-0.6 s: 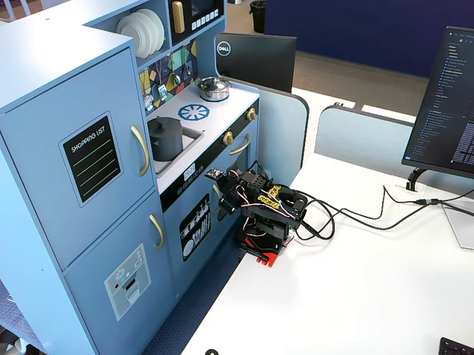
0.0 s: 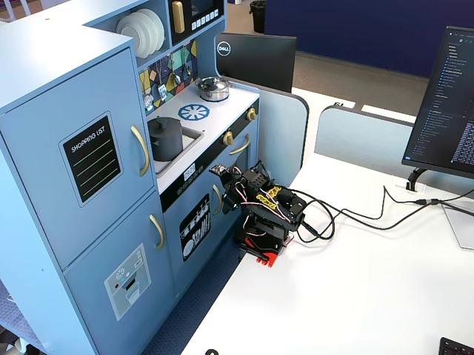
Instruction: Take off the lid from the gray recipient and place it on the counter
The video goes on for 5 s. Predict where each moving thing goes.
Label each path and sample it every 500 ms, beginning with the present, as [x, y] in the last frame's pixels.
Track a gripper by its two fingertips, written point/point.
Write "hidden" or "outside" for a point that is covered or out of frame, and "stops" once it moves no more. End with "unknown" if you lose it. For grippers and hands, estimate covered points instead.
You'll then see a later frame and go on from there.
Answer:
gray round lid with knob: [164, 126] [164, 126] [164, 126] [164, 126] [164, 126] [164, 124] [166, 109] [197, 106] [208, 112] [207, 117] [206, 121]
black robot gripper: [225, 214]/[224, 212] [204, 186]/[207, 182] [183, 158]/[191, 151] [162, 129]/[175, 121] [160, 128]/[167, 122] [158, 124]/[161, 121] [160, 109]/[163, 106] [192, 104]/[196, 102] [203, 110]/[208, 109] [203, 115]/[208, 113] [202, 119]/[208, 116]

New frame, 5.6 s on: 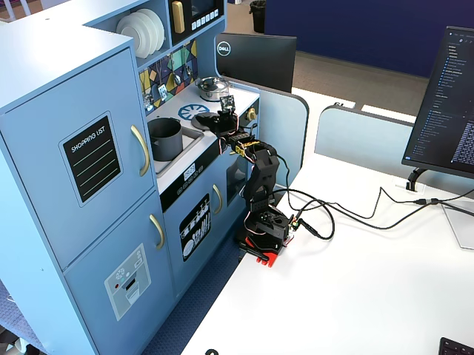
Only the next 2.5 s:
black robot gripper: [203, 121]/[216, 116] [205, 124]/[218, 118] [202, 170]/[208, 167] [201, 209]/[202, 206] [210, 213]/[210, 210] [219, 217]/[218, 214]

